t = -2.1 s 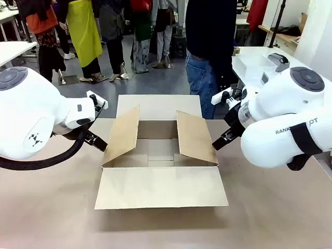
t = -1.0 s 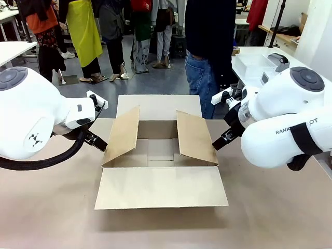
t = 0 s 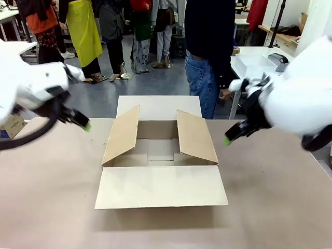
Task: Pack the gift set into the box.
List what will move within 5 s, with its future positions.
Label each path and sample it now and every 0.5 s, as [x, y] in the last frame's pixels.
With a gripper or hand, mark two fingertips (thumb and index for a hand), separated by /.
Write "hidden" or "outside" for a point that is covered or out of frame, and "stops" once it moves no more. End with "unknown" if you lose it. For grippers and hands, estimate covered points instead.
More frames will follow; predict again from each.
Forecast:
gray CAMPUS pencil case: [279, 62] [279, 62] [279, 62] [279, 62] [276, 55] [267, 49] [259, 60] [258, 62] stops
hand on the left: [219, 98]/[224, 100] [219, 98]/[224, 100] [218, 98]/[222, 100] [214, 100]/[218, 102] [214, 101]/[218, 103] [219, 100]/[223, 102] [216, 100]/[221, 102] [215, 100]/[220, 102] [213, 100]/[218, 103] [214, 99]/[219, 102] [217, 99]/[222, 101]
hand on the right: outside outside outside [272, 52]/[278, 52] [276, 52]/[285, 50] [269, 45]/[277, 42] [260, 57]/[267, 57] [260, 61]/[269, 60] outside outside [245, 60]/[251, 58]
robot's left gripper: [89, 131]/[68, 123] [53, 93]/[36, 94] outside outside [1, 116]/[2, 134] [98, 116]/[81, 124] [101, 119]/[83, 127] [125, 118]/[100, 122] [151, 127]/[122, 123] [146, 131]/[117, 128] [145, 137]/[117, 135]
robot's right gripper: [245, 136]/[226, 143] [306, 107]/[286, 94] outside outside outside/[330, 84] [236, 128]/[214, 121] [233, 130]/[211, 125] [229, 135]/[207, 129] [230, 135]/[208, 129] [230, 131]/[208, 125] [230, 129]/[208, 122]

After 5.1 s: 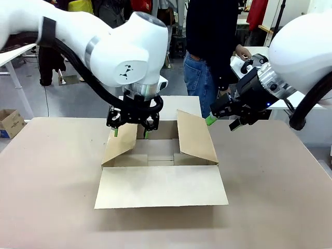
hand on the right: [245, 60]/[251, 58] [245, 61]/[252, 59] outside outside [270, 48]/[278, 44] [253, 54]/[260, 53] [249, 59]/[255, 60] [259, 60]/[265, 59] [257, 57]/[266, 53] [255, 58]/[264, 52] [247, 59]/[254, 57]
robot's left gripper: [145, 137]/[118, 135] [147, 135]/[121, 133] [142, 133]/[116, 130] [125, 123]/[97, 118] [100, 117]/[70, 115] [82, 127]/[53, 131] [84, 131]/[56, 137] stops
robot's right gripper: [230, 129]/[208, 123] [230, 129]/[208, 123] [230, 129]/[208, 123] [230, 129]/[208, 123] [230, 129]/[208, 123] [230, 129]/[208, 122] [230, 129]/[208, 122] [213, 127]/[186, 124] [192, 129]/[165, 132] [198, 130]/[172, 137] [200, 129]/[176, 136]

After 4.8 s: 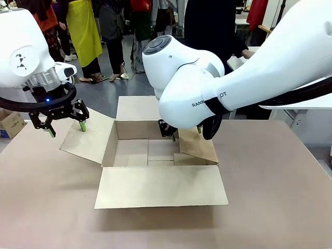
white plastic basket: hidden hidden hidden [258, 62] [252, 50] [243, 54] [228, 63] [219, 71] [204, 71] [180, 77] [156, 117]
gray CAMPUS pencil case: hidden hidden hidden [260, 59] [255, 47] [248, 53] [232, 62] [224, 71] [209, 71] [186, 77] [164, 121]
white digital clock: hidden hidden hidden [264, 67] [255, 54] [236, 56] [210, 64] [196, 71] [179, 68] [154, 68] [127, 110]
hand on the left: outside outside outside [264, 63]/[267, 68] [254, 48]/[259, 54] [231, 48]/[236, 56] [204, 52]/[207, 63] [190, 58]/[192, 70] [175, 53]/[172, 65] [151, 51]/[142, 61] [124, 95]/[112, 104]
hand on the right: [249, 59]/[257, 57] [243, 60]/[249, 59] outside [247, 51]/[253, 51] [248, 39]/[251, 42] [254, 42]/[253, 45] [245, 52]/[248, 54] [242, 61]/[245, 63] [234, 60]/[237, 65] [219, 63]/[222, 78] [196, 100]/[204, 116]
robot's right gripper: [199, 132]/[175, 139] [207, 123]/[183, 130] [232, 113]/[204, 117] [260, 127]/[233, 121] [258, 139]/[234, 131] [258, 136]/[234, 128] stops

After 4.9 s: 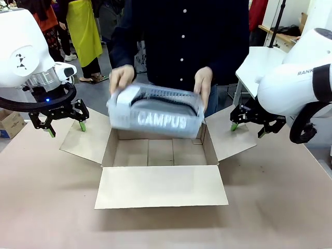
white plastic basket: [156, 111] [158, 140] [158, 147] [158, 147] [158, 147] [158, 147] [158, 147] [158, 147] [158, 147] [158, 147] hidden
gray CAMPUS pencil case: [163, 114] [165, 149] [165, 157] [165, 157] [165, 157] [165, 157] [165, 157] [165, 157] [165, 157] [165, 157] hidden
white digital clock: [127, 103] [128, 138] [129, 146] [129, 146] [129, 146] [129, 146] [129, 146] [129, 146] hidden hidden hidden
hand on the left: [122, 87]/[112, 95] [134, 125]/[113, 139] [152, 89]/[151, 99] outside outside outside outside [108, 112]/[97, 120] [121, 120]/[119, 134] [93, 149]/[103, 168] [100, 150]/[100, 167]
hand on the right: [197, 93]/[204, 109] [194, 125]/[203, 140] [201, 95]/[193, 106] [201, 106]/[201, 114] [201, 112]/[204, 119] [203, 110]/[210, 117] [206, 106]/[217, 113] [204, 108]/[215, 115] [196, 120]/[201, 124] [198, 122]/[209, 130] [190, 126]/[204, 133]
robot's left gripper: [83, 130]/[55, 135] [83, 130]/[55, 135] [83, 130]/[55, 135] [83, 130]/[55, 135] [83, 130]/[55, 135] [77, 114]/[51, 125] outside [4, 101]/[2, 131] [1, 102]/outside stops
robot's right gripper: [258, 136]/[234, 128] [258, 136]/[234, 128] [258, 136]/[234, 128] [258, 136]/[234, 128] [258, 136]/[234, 128] [262, 127]/[240, 112] outside outside outside stops

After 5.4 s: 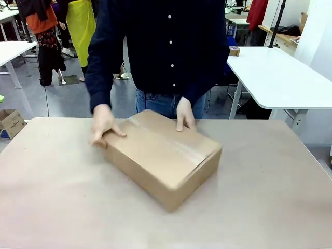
hand on the left: [126, 135]/[105, 146] [141, 119]/[124, 128] stops
hand on the right: [179, 130]/[193, 134] [186, 140]/[200, 151] [184, 124]/[196, 138] [183, 116]/[195, 130] stops
robot's left gripper: [1, 102]/outside [1, 102]/outside [1, 102]/outside [68, 113]/[66, 127] [80, 118]/[79, 126] [117, 116]/[116, 108] [120, 121]/[117, 111] [139, 141]/[137, 126] [139, 153]/[141, 134] [142, 152]/[144, 134] [143, 152]/[144, 134]
robot's right gripper: outside outside outside [255, 133]/[249, 114] [235, 138]/[228, 133] [192, 118]/[193, 130] [183, 116]/[187, 131] [174, 126]/[180, 143] [172, 132]/[175, 148] [176, 130]/[177, 145] [176, 129]/[177, 145]

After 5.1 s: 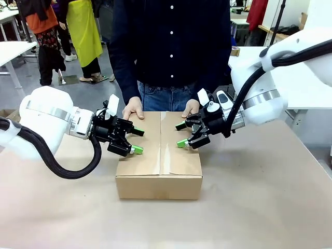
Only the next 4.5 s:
brown tape roll: [233, 51] [233, 51] [233, 51] [234, 50] [220, 42] [187, 54] [172, 68] [174, 74] [174, 88] [171, 95]
hand on the left: [143, 118]/[126, 129] [175, 109]/[171, 113] [184, 109]/[189, 110] [194, 86]/[199, 86] [219, 33]/[223, 40] [184, 42]/[186, 52] [156, 60]/[158, 63] [163, 86]/[161, 93] [160, 156]/[151, 158] [161, 186]/[155, 190]
hand on the right: [183, 116]/[195, 130] [178, 100]/[176, 106] [230, 64]/[237, 65] [230, 49]/[236, 47] [226, 39]/[226, 47] [195, 57]/[192, 67] [168, 55]/[173, 65] [171, 62]/[177, 73] [168, 80]/[176, 89] [166, 91]/[174, 99]

